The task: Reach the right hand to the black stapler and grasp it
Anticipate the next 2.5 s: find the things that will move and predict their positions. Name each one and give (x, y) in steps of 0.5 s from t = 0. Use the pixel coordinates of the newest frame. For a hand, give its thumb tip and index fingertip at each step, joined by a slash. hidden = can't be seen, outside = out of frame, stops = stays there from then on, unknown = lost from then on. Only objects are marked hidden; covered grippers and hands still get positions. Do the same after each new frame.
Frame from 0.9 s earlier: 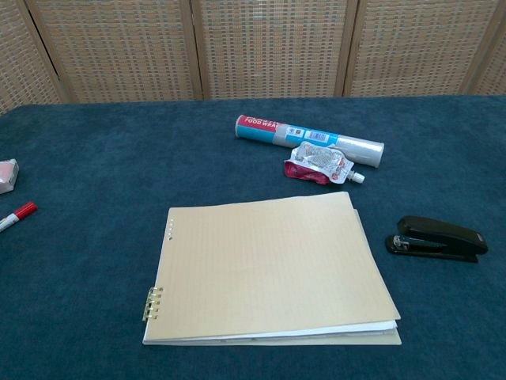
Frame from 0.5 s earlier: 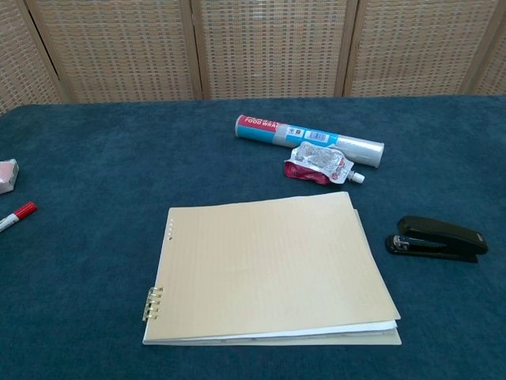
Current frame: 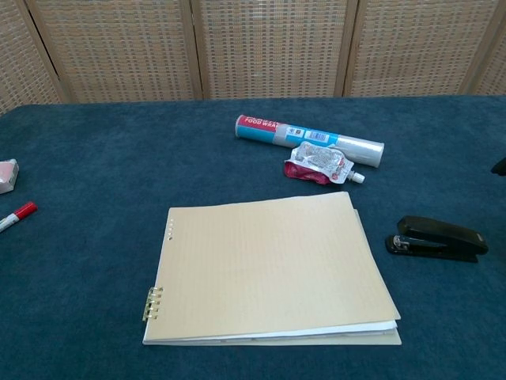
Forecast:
black stapler: (437, 239) (437, 239) (436, 239) (428, 237) (363, 179) (285, 202)
right robot hand: (504, 235)/(492, 171) (467, 268)/(437, 213) (449, 265)/(435, 224) (440, 258)/(430, 223) (377, 198)/(367, 165) (301, 219)/(288, 188)

